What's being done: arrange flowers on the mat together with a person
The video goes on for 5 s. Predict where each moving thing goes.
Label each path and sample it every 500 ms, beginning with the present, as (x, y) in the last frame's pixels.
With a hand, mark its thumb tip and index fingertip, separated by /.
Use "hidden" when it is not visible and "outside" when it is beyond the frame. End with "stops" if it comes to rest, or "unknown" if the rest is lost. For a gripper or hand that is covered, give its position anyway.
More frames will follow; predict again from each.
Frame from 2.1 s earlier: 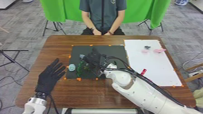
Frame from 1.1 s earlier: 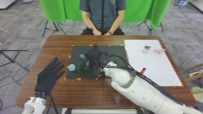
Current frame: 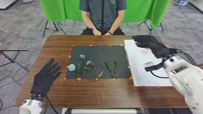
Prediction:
round pale pink flower: (145, 51) (145, 51) (145, 51) (145, 51) (145, 51) (129, 55) (104, 62) (100, 65) stops
right robot hand: (136, 44)/(133, 37) (152, 49)/(145, 42) (168, 53)/(157, 46) (168, 54)/(156, 47) (164, 54)/(152, 48) (162, 54)/(150, 49) (161, 55)/(149, 51) (159, 55)/(148, 51) (157, 55)/(147, 50) (154, 53)/(146, 46) (148, 50)/(150, 36)
human hand on the left: (101, 33)/(100, 36) (101, 33)/(100, 36) (101, 33)/(100, 36) (117, 38)/(117, 42) (138, 46)/(138, 49) (130, 53)/(130, 55) (104, 59)/(103, 61) (95, 42)/(94, 45) (97, 34)/(95, 36) (101, 34)/(100, 36) (101, 34)/(100, 36)

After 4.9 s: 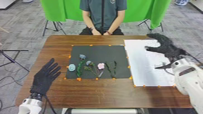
elongated pink flower: (159, 51) (159, 51) (159, 51) (159, 51) (158, 52) (147, 54) (130, 55) (112, 56) (109, 58) stops
left robot hand: (43, 67)/(53, 59) (43, 67)/(53, 59) (43, 67)/(53, 59) (43, 67)/(53, 59) (43, 66)/(53, 57) (44, 66)/(54, 57) (44, 66)/(54, 57) (45, 66)/(54, 58) (45, 66)/(55, 58) (43, 66)/(53, 57) (39, 64)/(50, 56)
right robot hand: (146, 49)/(147, 35) (156, 54)/(159, 42) (158, 52)/(161, 44) (160, 51)/(161, 46) (159, 53)/(160, 49) (149, 55)/(149, 50) (133, 56)/(131, 51) (116, 57)/(114, 52) (113, 58)/(111, 52) (119, 55)/(116, 48) (131, 45)/(128, 38)

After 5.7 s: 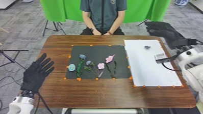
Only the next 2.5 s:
small dark blue flower: (147, 48) (147, 48) (147, 48) (147, 48) (133, 58) (122, 66)
left robot hand: (34, 62)/(45, 54) (34, 61)/(46, 52) (36, 65)/(47, 55) (37, 64)/(48, 55) (39, 65)/(49, 56) (40, 65)/(50, 56)
right robot hand: (149, 31)/(145, 23) (164, 43)/(153, 37) (165, 55)/(153, 49) (166, 53)/(154, 48) (165, 54)/(153, 48) (164, 55)/(151, 49)
human hand on the left: (101, 34)/(100, 36) (101, 33)/(100, 36) (120, 30)/(118, 34) (148, 46)/(150, 48) (125, 33)/(126, 37) (106, 22)/(106, 27)

